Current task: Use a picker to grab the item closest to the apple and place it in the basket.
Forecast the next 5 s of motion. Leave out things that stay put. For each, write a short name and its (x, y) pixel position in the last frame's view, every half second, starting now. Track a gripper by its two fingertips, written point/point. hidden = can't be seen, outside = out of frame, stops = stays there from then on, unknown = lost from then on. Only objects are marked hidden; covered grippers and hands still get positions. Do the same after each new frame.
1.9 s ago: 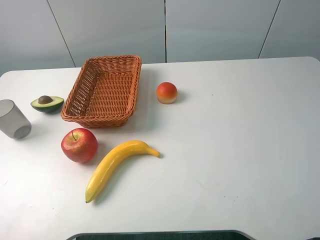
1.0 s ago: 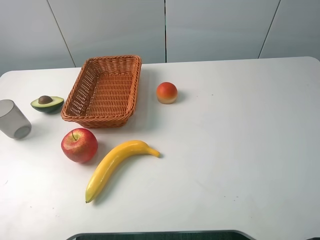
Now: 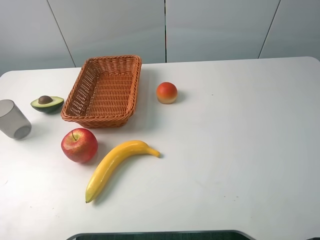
black robot gripper: outside outside (281, 128)/(316, 96) (232, 144)/(254, 110) (183, 159)/(192, 124) (134, 174)/(129, 138) (134, 173)/(130, 139) (136, 173)/(131, 140) (138, 173)/(132, 143) (138, 164)/(134, 148) (138, 164)/(134, 148)

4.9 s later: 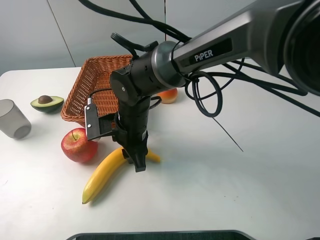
yellow banana: (115, 167) (115, 167) (116, 158) (107, 133) (85, 83) (60, 36) (69, 40) (84, 62) (95, 87) (112, 81) (112, 81)
black robot gripper: (138, 164)/(134, 148) (139, 164)/(134, 148) (142, 155)/(137, 137) (135, 136)/(134, 116) (111, 98)/(119, 77) (75, 59)/(92, 46) (70, 59)/(90, 53) (80, 77)/(98, 74) (92, 83)/(127, 72) (98, 68)/(133, 56) (148, 72)/(184, 63)

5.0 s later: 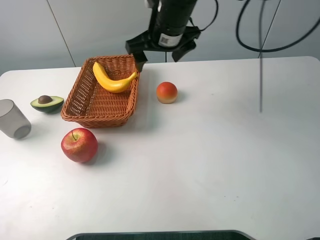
black robot gripper: (140, 71)/(175, 61) (236, 82)/(281, 81) (317, 101)/(319, 107) outside outside outside outside outside outside outside outside

